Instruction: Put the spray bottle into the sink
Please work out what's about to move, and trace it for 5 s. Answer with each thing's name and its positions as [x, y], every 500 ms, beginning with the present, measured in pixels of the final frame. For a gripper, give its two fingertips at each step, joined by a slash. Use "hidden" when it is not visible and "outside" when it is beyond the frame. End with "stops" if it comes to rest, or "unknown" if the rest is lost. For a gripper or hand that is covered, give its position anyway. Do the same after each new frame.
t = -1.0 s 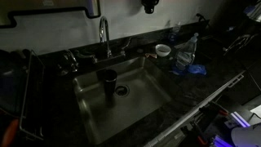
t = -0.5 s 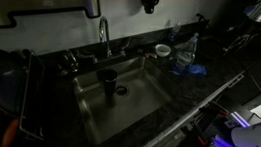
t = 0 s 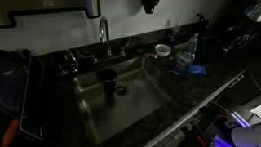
robot gripper: [224, 51]/[214, 40] [224, 51]/[214, 40] [224, 51]/[214, 40] [224, 51]/[214, 40] [226, 51]/[215, 39] [225, 39]/[215, 27] [216, 39]/[207, 27] [205, 46]/[197, 35] [194, 53]/[185, 42] [189, 61]/[178, 52] [185, 61]/[175, 53]

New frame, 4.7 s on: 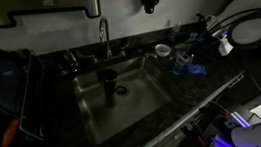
clear bottle with blue liquid: [184, 56] [181, 55] [180, 54] [179, 52] [176, 47] [167, 51] [159, 67] [154, 85] [154, 90] [155, 89] [155, 88]
robot gripper: [188, 64]/[176, 55] [184, 60]/[175, 51] [182, 56]/[175, 49] [183, 54]/[175, 47] [179, 50]/[173, 42] [171, 53]/[164, 45] [163, 70]/[157, 62] [158, 89]/[153, 80] [160, 96]/[153, 86] [162, 95]/[152, 82] [162, 90]/[152, 78]

